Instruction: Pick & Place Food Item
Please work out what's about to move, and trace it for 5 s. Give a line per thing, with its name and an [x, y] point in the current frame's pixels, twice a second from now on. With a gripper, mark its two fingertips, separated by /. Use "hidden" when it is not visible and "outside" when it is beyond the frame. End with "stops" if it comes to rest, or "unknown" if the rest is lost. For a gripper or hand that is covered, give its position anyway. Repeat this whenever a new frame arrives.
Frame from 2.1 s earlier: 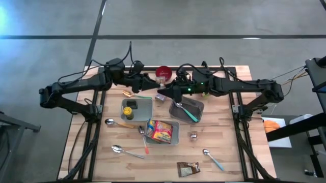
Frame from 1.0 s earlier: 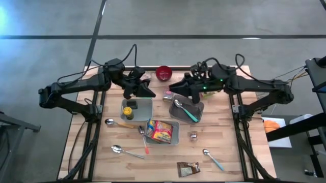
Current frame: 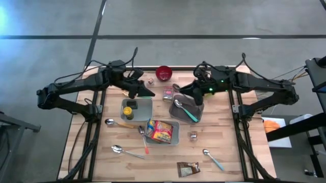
blue-handled spoon: [213, 159] [213, 159] [213, 159] [213, 159] [213, 159] [213, 159] hidden hidden hidden [185, 106] [186, 107]
robot's left gripper: [155, 96]/[155, 96] [138, 98]/[138, 98] [129, 99]/[132, 102] [128, 96]/[132, 102] [127, 97]/[131, 102] [126, 97]/[130, 103] [126, 97]/[130, 103] [127, 94]/[131, 100] [131, 92]/[135, 97] stops
robot's right gripper: [180, 91]/[181, 90] [200, 94]/[201, 92] [209, 119]/[210, 117] [217, 146]/[219, 143] [207, 158]/[213, 153] [208, 157]/[213, 152] [212, 153]/[213, 152] [209, 126]/[209, 126] [192, 94]/[192, 94] [183, 103]/[183, 103] [182, 105]/[182, 105]

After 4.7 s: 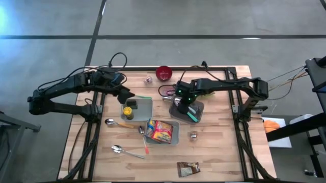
robot's left gripper: [130, 90]/[134, 95] [129, 90]/[134, 95] [128, 95]/[133, 99] [135, 91]/[139, 97] [139, 97]/[141, 104] [139, 97]/[141, 105] [136, 102]/[138, 110] [128, 116]/[128, 124] [125, 136]/[122, 146] [127, 147]/[123, 156] [126, 151]/[124, 156]
robot's right gripper: [182, 104]/[182, 104] [182, 107]/[182, 107] [183, 109]/[183, 109] [183, 109]/[183, 109] [183, 110]/[183, 109] [182, 111]/[184, 108] [181, 112]/[185, 108] [179, 109]/[183, 105] [183, 105]/[186, 100] [184, 108]/[187, 104] [186, 114]/[188, 109]

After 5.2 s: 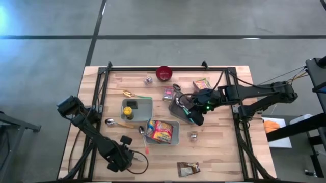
grey-handled spoon: [127, 155] [126, 149] [144, 129] [147, 126] [146, 127] [147, 128] [152, 125] [162, 117] [176, 105] [183, 104] [185, 105]
robot's left gripper: [125, 153]/[124, 155] [124, 149]/[124, 149] [146, 129]/[146, 129] [147, 126]/[147, 126] [147, 130]/[147, 130] [147, 130]/[147, 130] [149, 129]/[149, 130] [156, 114]/[156, 116] [150, 105]/[149, 108] [147, 100]/[146, 103] [146, 100]/[146, 102]
robot's right gripper: [186, 117]/[188, 112] [189, 128]/[189, 121] [178, 129]/[176, 120] [169, 126]/[166, 118] [165, 124]/[160, 116] [163, 119]/[163, 119] [164, 121]/[164, 121] [175, 121]/[175, 121] [186, 110]/[186, 109] [193, 112]/[193, 112] [194, 116]/[194, 116]

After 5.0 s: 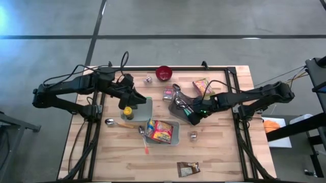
grey-handled spoon: [185, 105] [186, 107] [186, 109] [187, 110] [188, 111] stops
robot's right gripper: [194, 116]/[194, 116] [193, 119]/[193, 118] [191, 121]/[191, 121] [191, 121]/[191, 121] [190, 122]/[193, 120] [187, 120]/[191, 117] [193, 120]/[198, 117] [198, 134]/[204, 131] [193, 135]/[199, 134] [192, 135]/[199, 134] [189, 137]/[195, 136]

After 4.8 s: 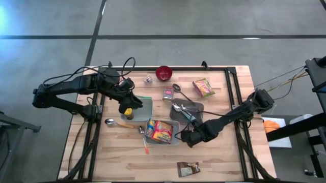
clear plastic jar: hidden hidden hidden hidden hidden hidden [189, 90] [180, 79] [175, 78] [173, 83] [171, 88]
robot's left gripper: [142, 103]/[142, 106] [142, 103]/[142, 106] [141, 104]/[142, 107] [141, 104]/[142, 107] [141, 104]/[141, 107] [141, 102]/[142, 106] [146, 84]/[148, 88] [159, 84]/[161, 90] [165, 82]/[168, 93] [163, 76]/[169, 89] [167, 87]/[168, 97]
robot's right gripper: [189, 137]/[196, 137] [187, 134]/[193, 134] [186, 132]/[192, 132] [186, 132]/[191, 132] [184, 133]/[189, 133] [185, 129]/[190, 129] [187, 96]/[190, 97] [176, 77]/[178, 78] [173, 78]/[174, 80] [171, 75]/[172, 76] [169, 91]/[169, 86]

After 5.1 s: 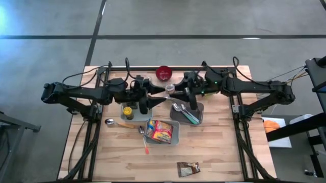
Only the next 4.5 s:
clear plastic jar: [170, 89] [169, 88] [162, 70] [158, 69] [157, 70] [156, 71] stops
robot's left gripper: [166, 90]/[166, 99] [161, 91]/[161, 98] [154, 77]/[160, 90] [146, 67]/[157, 77] [150, 68]/[161, 78] [153, 67]/[164, 77] stops
robot's right gripper: [170, 94]/[169, 89] [169, 94]/[170, 87] [161, 70]/[163, 69] [157, 67]/[158, 70] [156, 66]/[158, 70] [154, 69]/[156, 73] stops

